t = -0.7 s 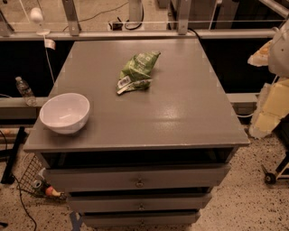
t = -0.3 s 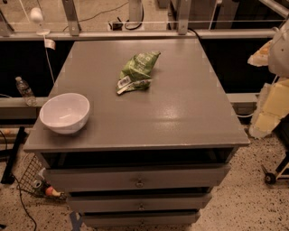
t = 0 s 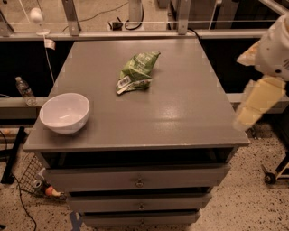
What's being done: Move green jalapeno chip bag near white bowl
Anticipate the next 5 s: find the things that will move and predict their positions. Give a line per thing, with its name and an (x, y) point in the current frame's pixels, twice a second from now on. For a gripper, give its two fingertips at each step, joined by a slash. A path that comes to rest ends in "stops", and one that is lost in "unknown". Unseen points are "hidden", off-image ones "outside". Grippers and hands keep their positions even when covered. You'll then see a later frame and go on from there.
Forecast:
green jalapeno chip bag: (137, 73) (137, 73) (137, 73) (137, 73) (137, 73) (137, 73) (137, 73) (137, 73) (138, 73) (139, 72) (143, 73)
robot gripper: (238, 127)/(238, 60) (184, 111)/(196, 55) (161, 100)/(179, 51) (153, 93)/(174, 49) (140, 88)/(161, 48) (127, 85)/(148, 48) (121, 86)/(141, 51) (119, 86)/(137, 55) (127, 79)/(138, 60) (134, 71)/(138, 63) (139, 70)/(143, 63)

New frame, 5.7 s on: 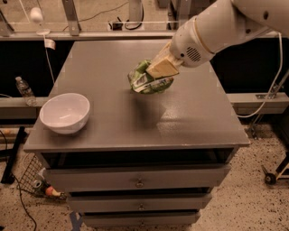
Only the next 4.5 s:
green jalapeno chip bag: (151, 78) (149, 80) (141, 88) (129, 99) (117, 109) (114, 113) (112, 117) (111, 120) stops
robot gripper: (148, 72)/(151, 65) (146, 74)/(150, 67) (138, 83)/(142, 75) (126, 95)/(130, 86) (114, 104)/(117, 94) (109, 107)/(113, 97) (107, 114)/(110, 95) (107, 123)/(109, 92) (112, 137)/(112, 76) (120, 140)/(122, 78)

